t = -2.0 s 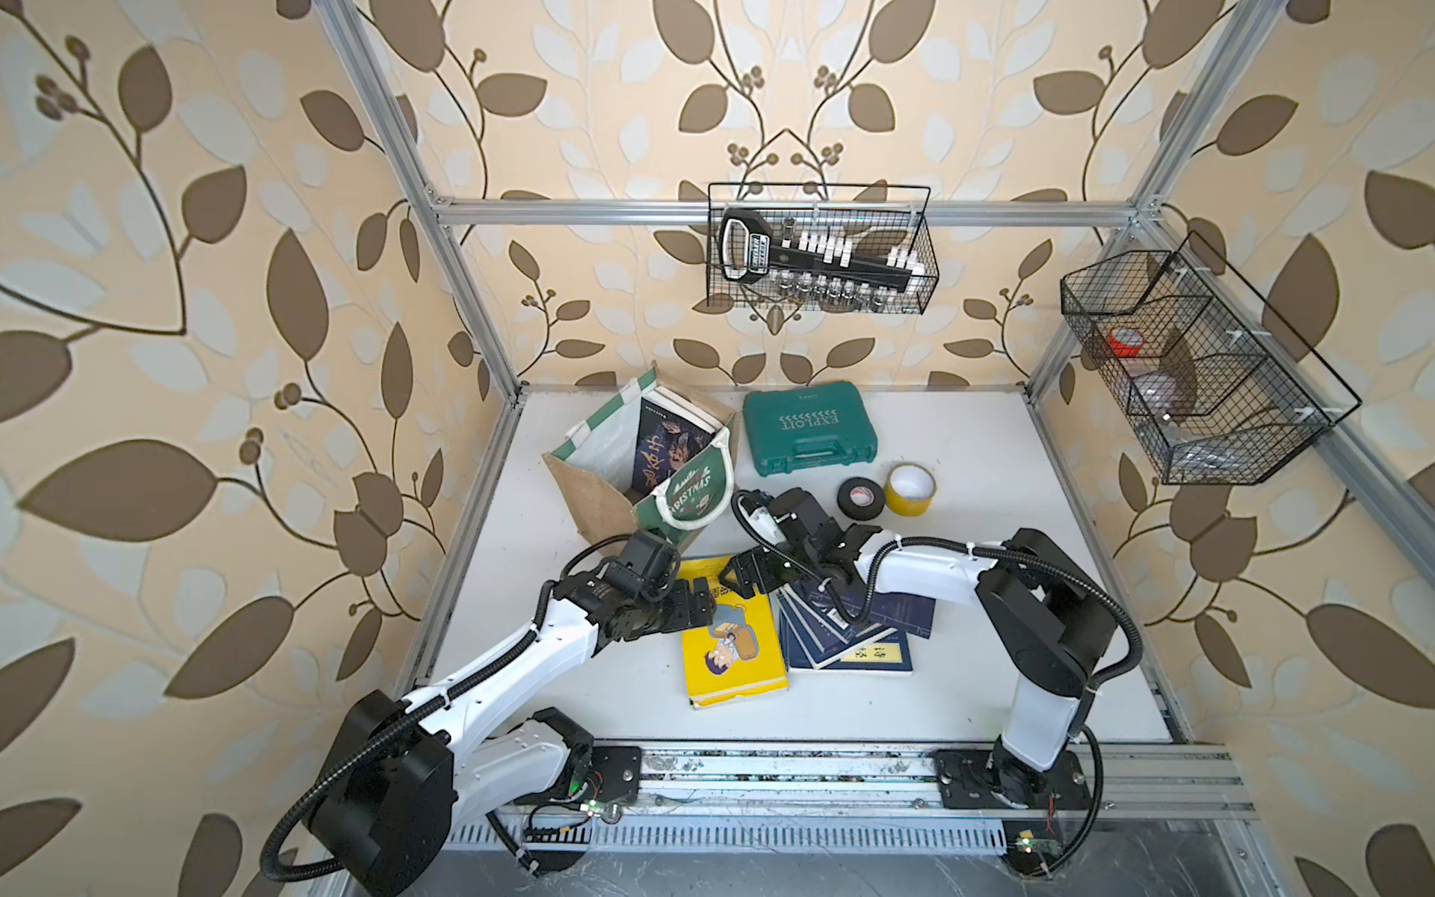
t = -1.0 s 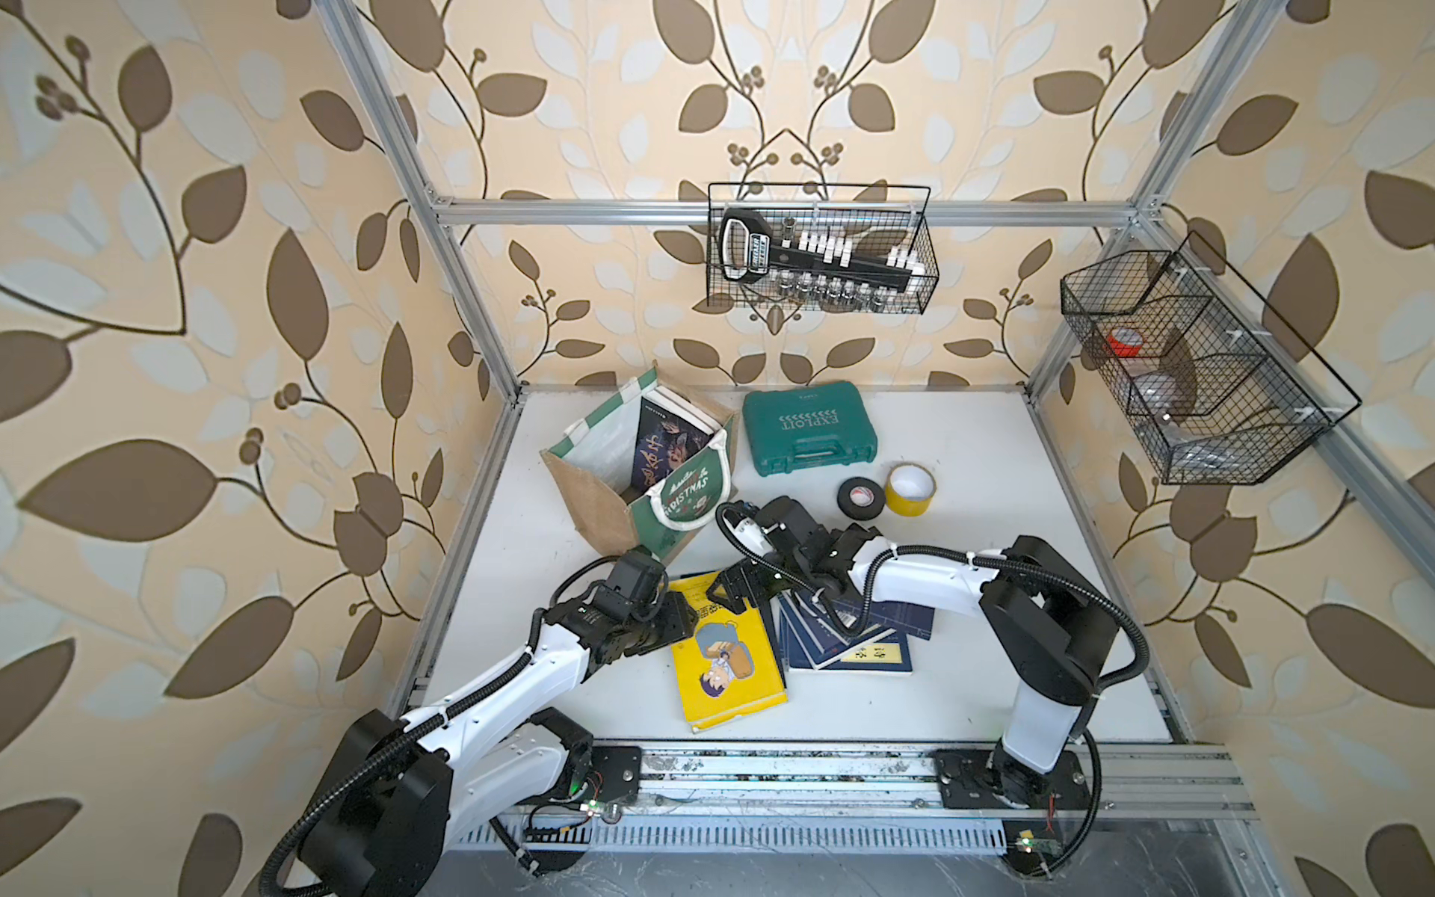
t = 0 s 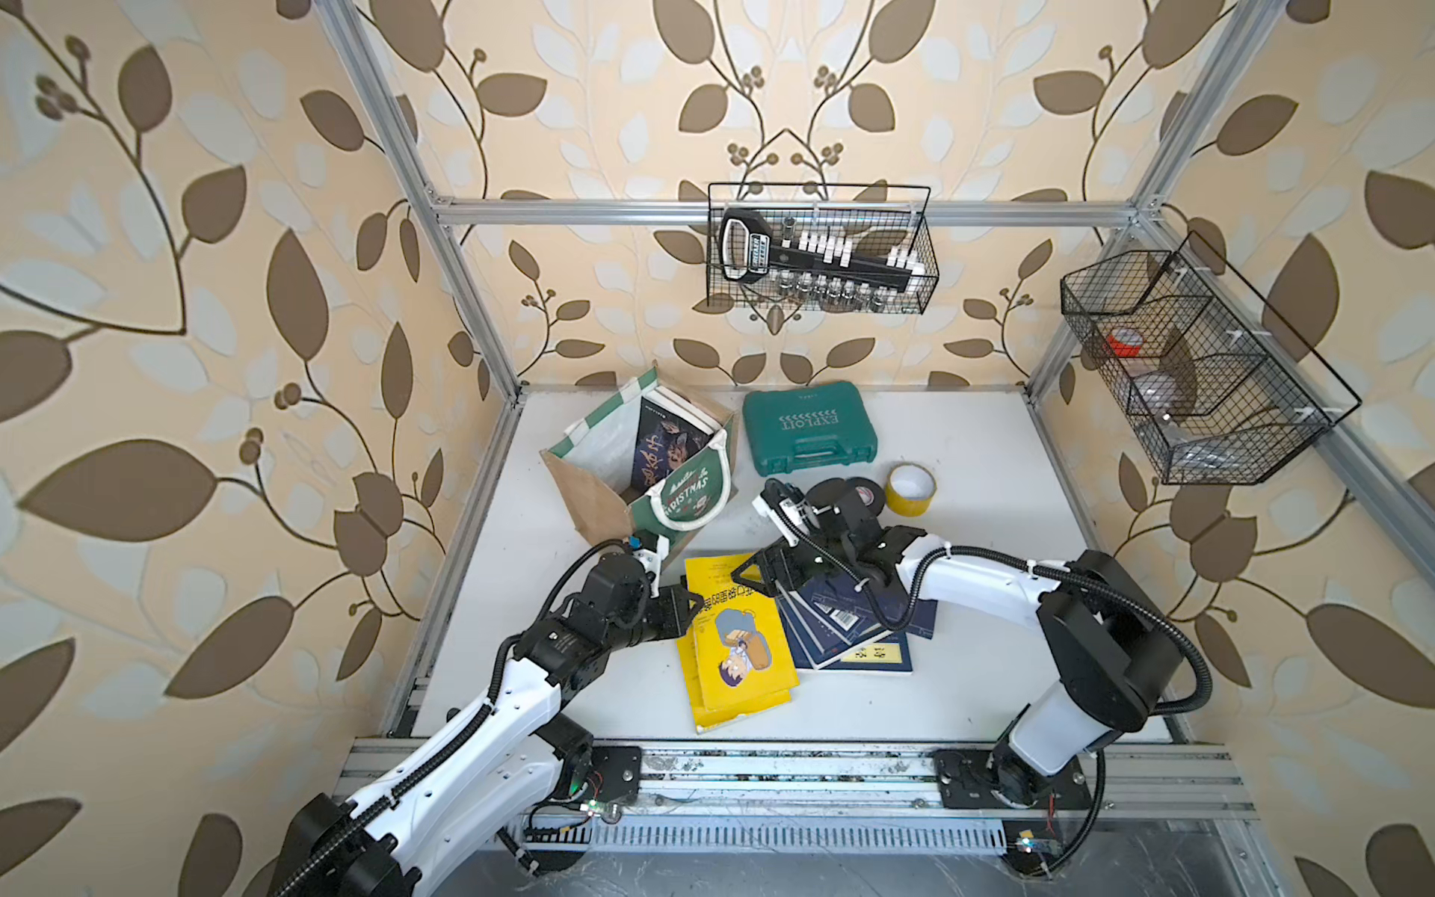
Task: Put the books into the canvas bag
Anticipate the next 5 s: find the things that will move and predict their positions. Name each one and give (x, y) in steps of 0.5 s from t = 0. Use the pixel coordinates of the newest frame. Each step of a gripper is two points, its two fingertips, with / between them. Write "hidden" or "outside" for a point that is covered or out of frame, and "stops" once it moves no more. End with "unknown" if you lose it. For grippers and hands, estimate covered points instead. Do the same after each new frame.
yellow book with cartoon cover: (738, 630) (746, 628) (745, 626) (749, 621) (753, 603) (740, 479) (694, 375) (658, 382) (660, 403) (662, 432) (659, 457)
robot's left gripper: (694, 602)/(700, 601) (703, 601)/(708, 601) (703, 599)/(708, 599) (704, 597)/(709, 597) (697, 583)/(725, 585) (649, 546)/(706, 550) (609, 556)/(671, 568) stops
robot's right gripper: (734, 577)/(762, 557) (751, 575)/(773, 554) (751, 592)/(766, 572) (755, 589)/(757, 583) (765, 577)/(765, 575) (776, 442)/(777, 438) (716, 344)/(719, 342) (665, 362)/(669, 359) (672, 382)/(676, 379) (674, 409)/(678, 406) (664, 403)/(681, 393)

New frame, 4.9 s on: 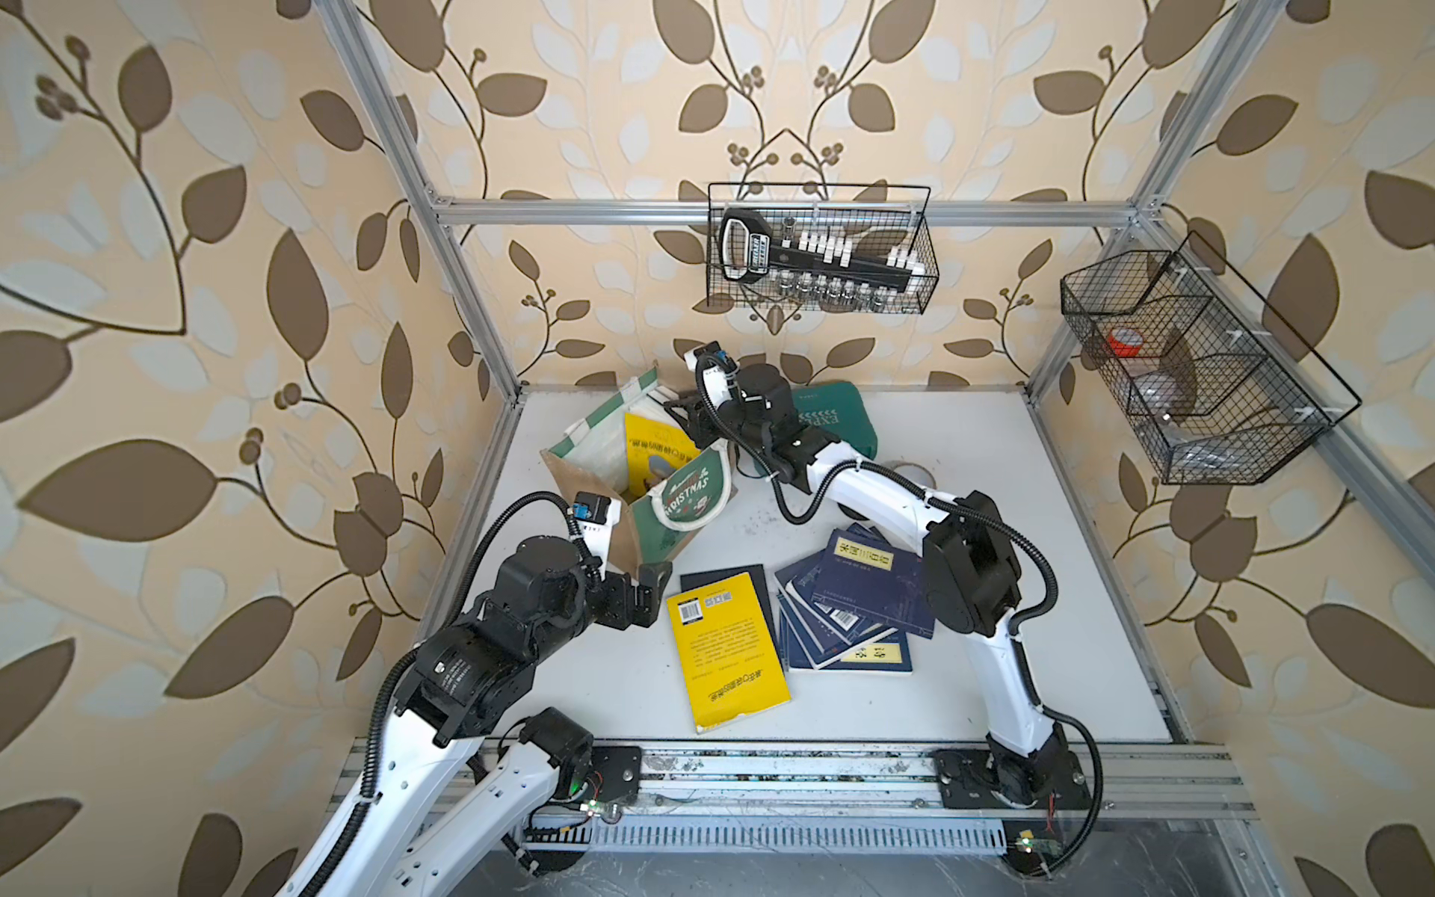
robot's left gripper: (607, 553)/(670, 567) (613, 554)/(675, 569) (631, 569)/(690, 575) (634, 606)/(691, 597) (637, 627)/(691, 612) (649, 639)/(700, 621) (657, 641)/(706, 619) (672, 634)/(699, 616) (684, 611)/(689, 608) (708, 574)/(715, 575) (735, 601)/(738, 605)
robot's right gripper: (666, 404)/(680, 395) (653, 405)/(686, 383) (712, 463)/(751, 434) (744, 589)/(783, 561) (728, 632)/(770, 604) (711, 625)/(754, 599) (709, 621)/(745, 596) (707, 636)/(737, 607) (714, 639)/(739, 611) (760, 586)/(769, 548) (792, 630)/(779, 587)

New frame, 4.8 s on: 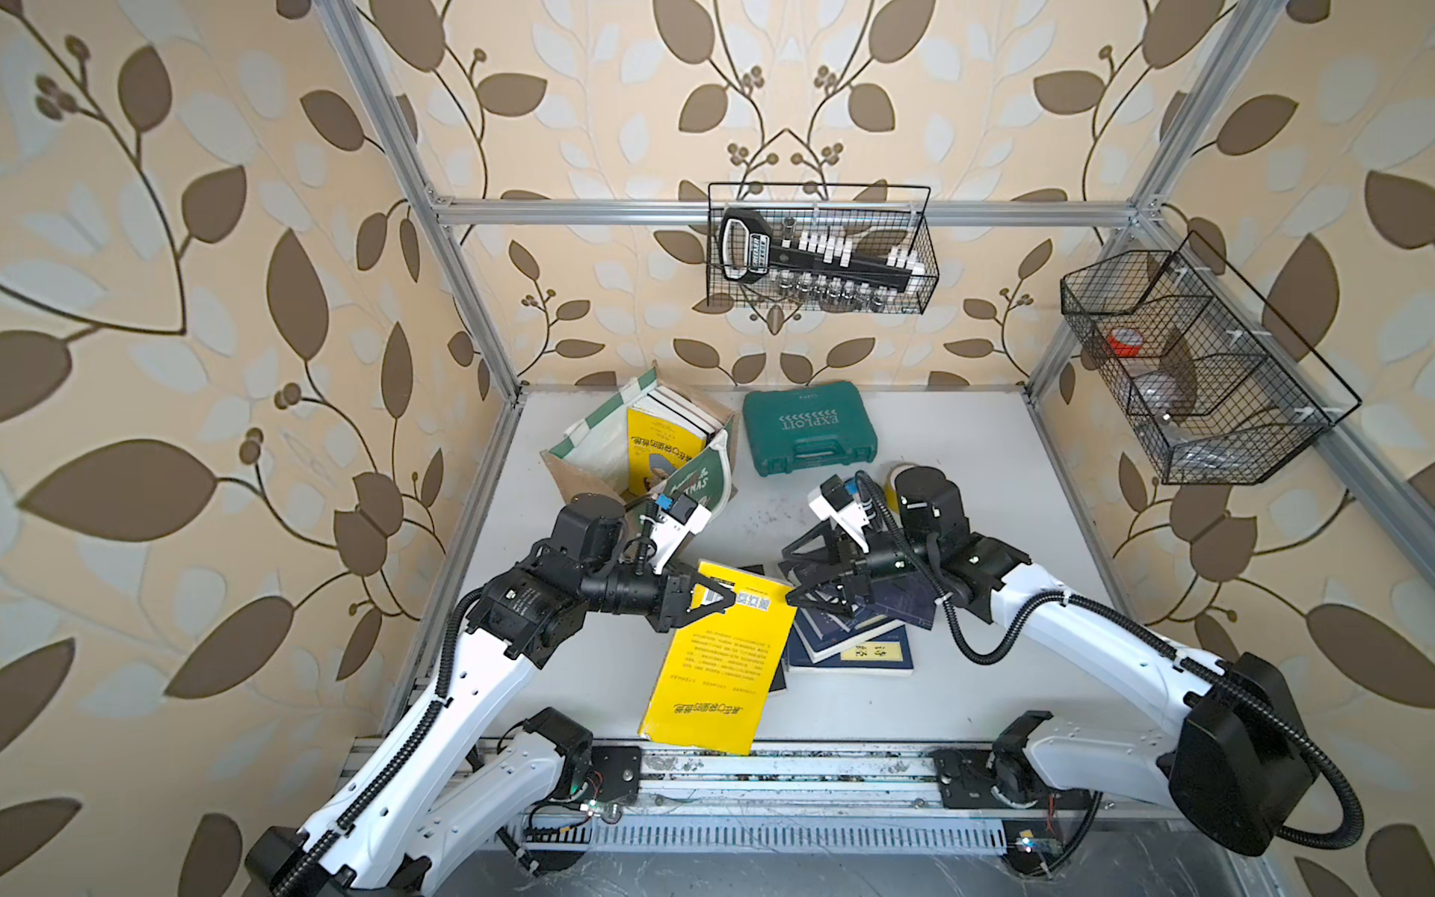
yellow book with barcode: (722, 659) (724, 662) (728, 652) (732, 551) (705, 381) (677, 364) (673, 406) (661, 435) (655, 449) stops
robot's left gripper: (729, 594)/(733, 597) (739, 605)/(742, 610) (735, 596)/(745, 618) (671, 552)/(721, 571) (604, 555)/(666, 568) (597, 554)/(660, 565) (597, 554)/(660, 565) (597, 554)/(660, 565) (596, 554)/(660, 565) (596, 554)/(659, 565) (616, 556)/(676, 570)
robot's right gripper: (788, 600)/(784, 559) (790, 646)/(778, 615) (772, 630)/(771, 625) (772, 546)/(774, 541) (740, 372)/(745, 368) (709, 368)/(713, 364) (699, 398)/(702, 395) (682, 432)/(686, 428) (667, 442)/(671, 438) (658, 434)/(677, 416) (667, 437)/(708, 400)

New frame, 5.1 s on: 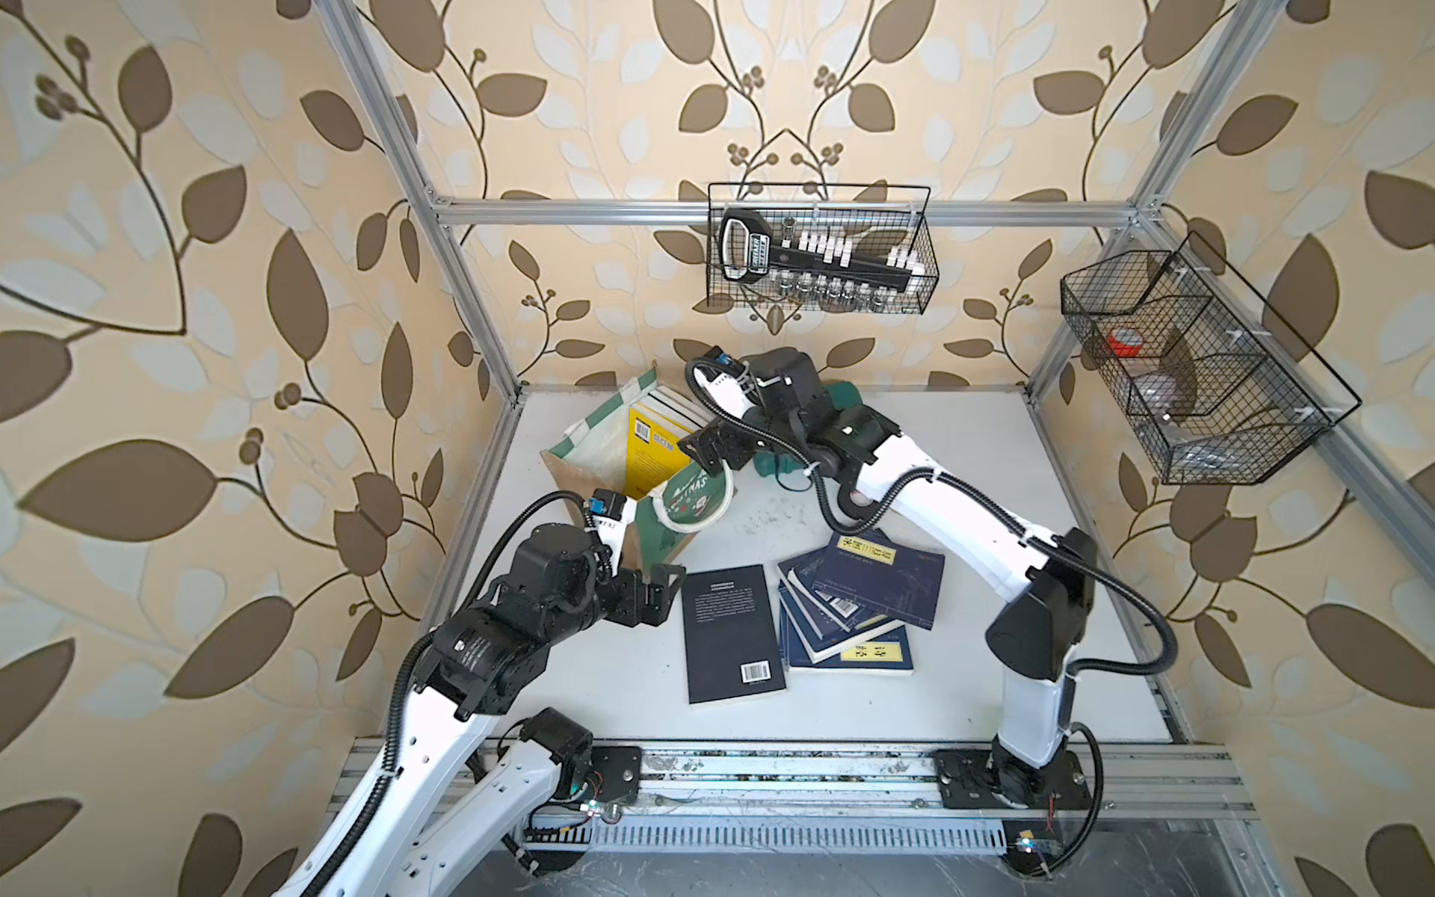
robot's left gripper: (625, 558)/(684, 572) (661, 598)/(710, 595) (661, 627)/(709, 611) (658, 637)/(707, 619) (661, 640)/(710, 621) (666, 641)/(710, 620) (669, 637)/(692, 622) (671, 632)/(676, 629) (670, 632)/(673, 631) (671, 631)/(674, 630) (683, 632)/(685, 631)
robot's right gripper: (682, 444)/(724, 406) (744, 570)/(783, 535) (737, 633)/(779, 604) (725, 615)/(771, 590) (711, 614)/(755, 590) (710, 617)/(750, 592) (707, 623)/(745, 596) (707, 626)/(744, 597) (706, 629)/(742, 599) (704, 632)/(737, 605) (708, 647)/(725, 631)

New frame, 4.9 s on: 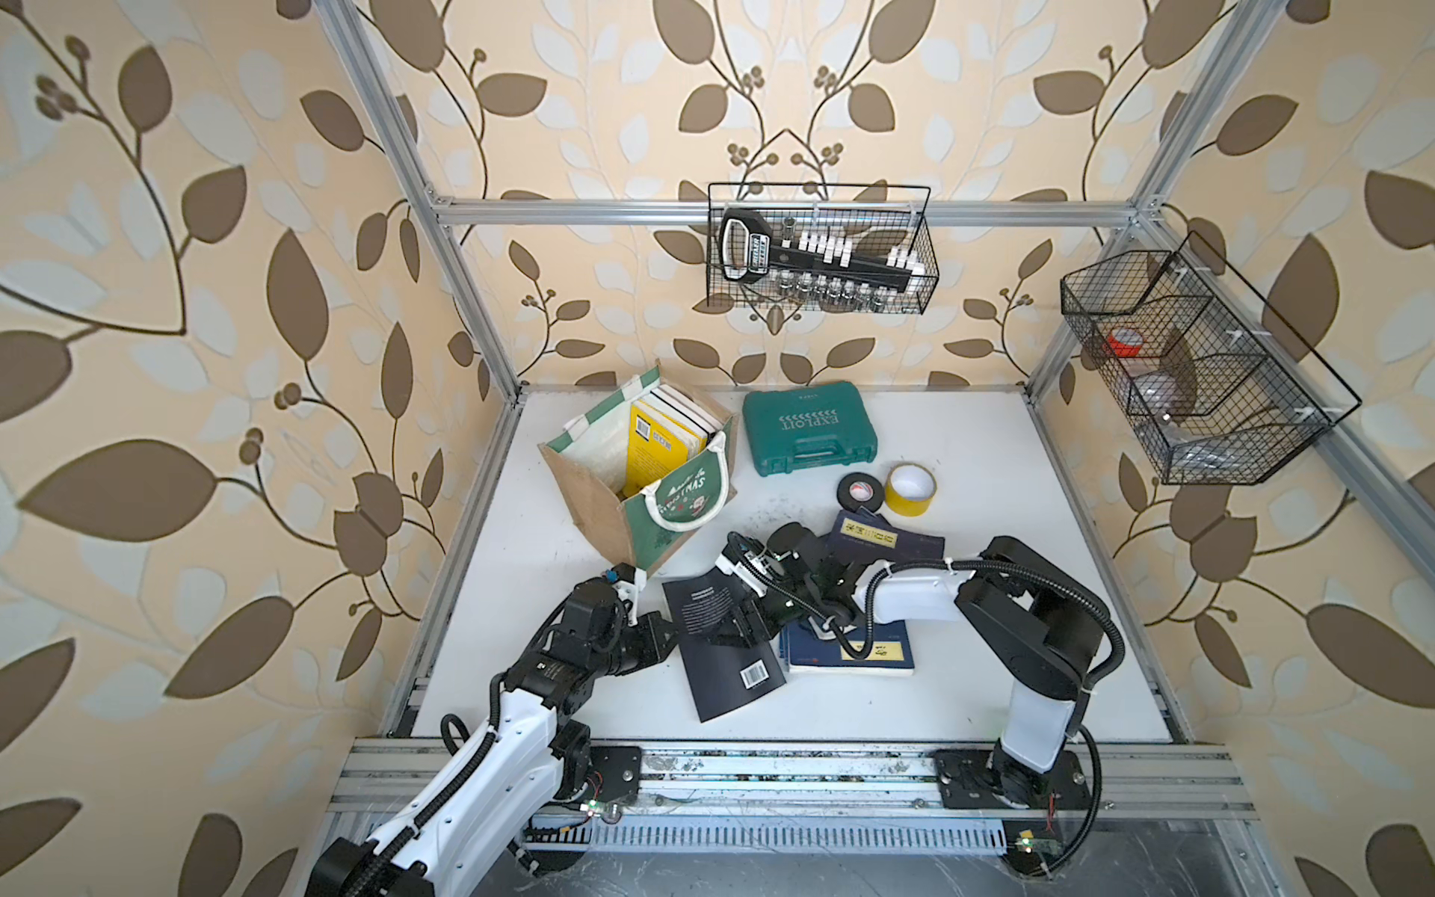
black book with barcode: (722, 641) (735, 635) (745, 615) (747, 592) (753, 586) (751, 586) (753, 589) (753, 591) (756, 599) (751, 554) (733, 432)
robot's left gripper: (680, 632)/(683, 631) (691, 625)/(693, 624) (697, 610)/(700, 610) (687, 614)/(714, 613) (698, 613)/(725, 614) (728, 619)/(730, 620) (727, 624)/(729, 625) (727, 627)/(729, 628) (729, 630)/(732, 631) (729, 638)/(732, 640) (710, 626)/(735, 638)
robot's right gripper: (709, 640)/(728, 623) (722, 630)/(735, 622) (734, 607)/(743, 602) (735, 588)/(743, 580) (748, 585)/(752, 576) (748, 586)/(749, 577) (763, 570)/(763, 559) (771, 555)/(771, 551) (765, 531)/(764, 525) (767, 551)/(767, 550) (757, 415)/(758, 412)

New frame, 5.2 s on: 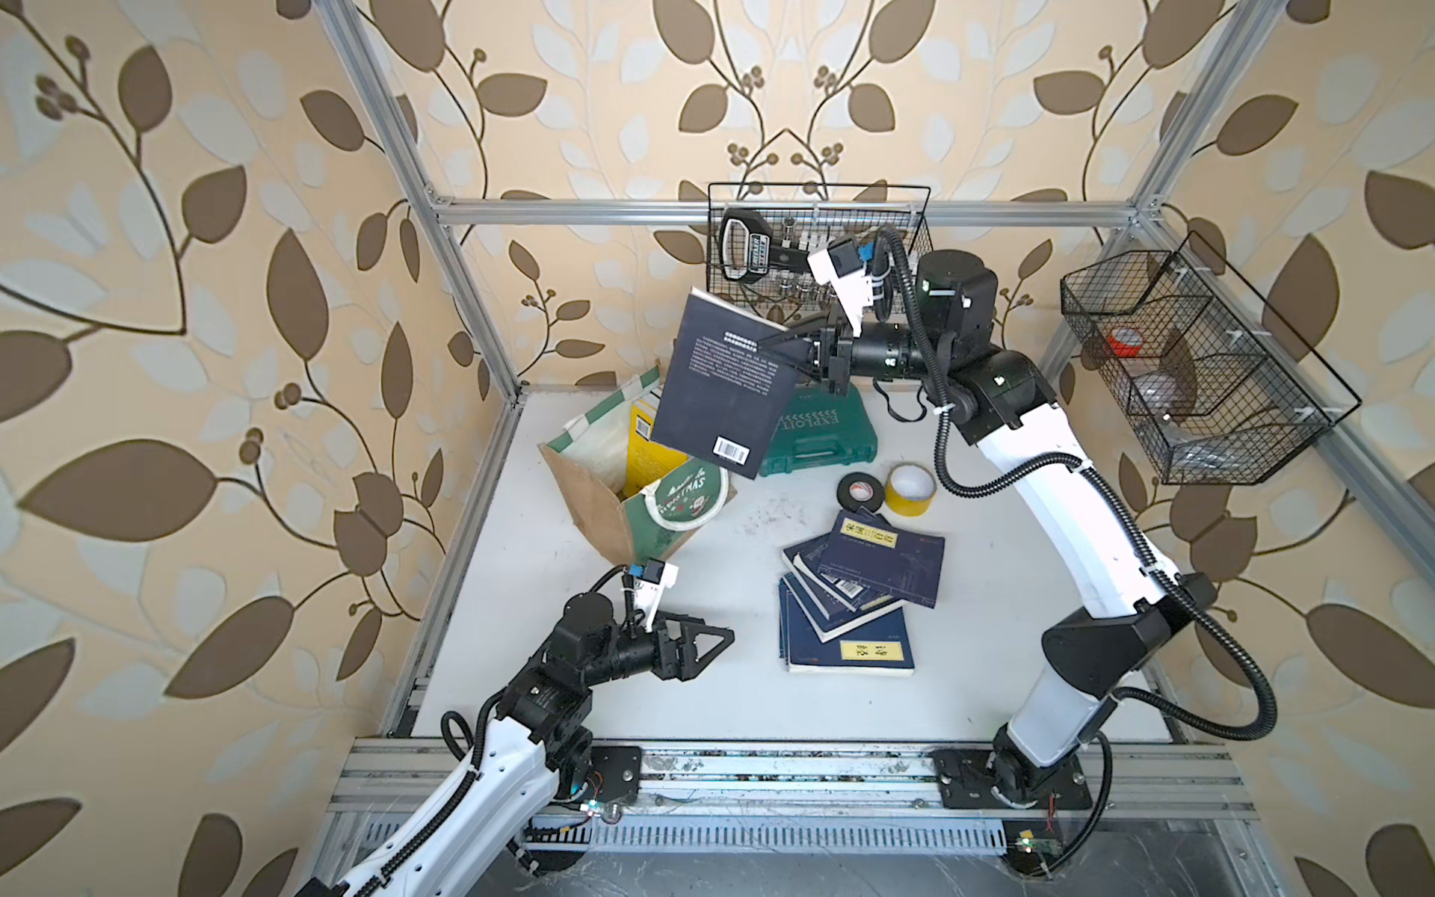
black book with barcode: (726, 383) (685, 353) (661, 383) (654, 424) (652, 449) stops
robot's left gripper: (703, 623)/(731, 633) (650, 539)/(700, 547) (590, 554)/(654, 567) (593, 557)/(656, 569) (597, 556)/(660, 567) (614, 553)/(674, 565) (616, 549)/(677, 564) (615, 549)/(674, 565) (618, 550)/(677, 566) (634, 554)/(690, 571) (666, 551)/(716, 567)
robot's right gripper: (760, 343)/(761, 340) (717, 309)/(719, 307) (688, 335)/(690, 333) (675, 379)/(679, 377) (662, 416)/(666, 413) (659, 423)/(663, 420) (658, 425)/(662, 422) (643, 435)/(656, 423) (639, 437)/(675, 401) (754, 433)/(805, 405) (876, 499)/(930, 504)

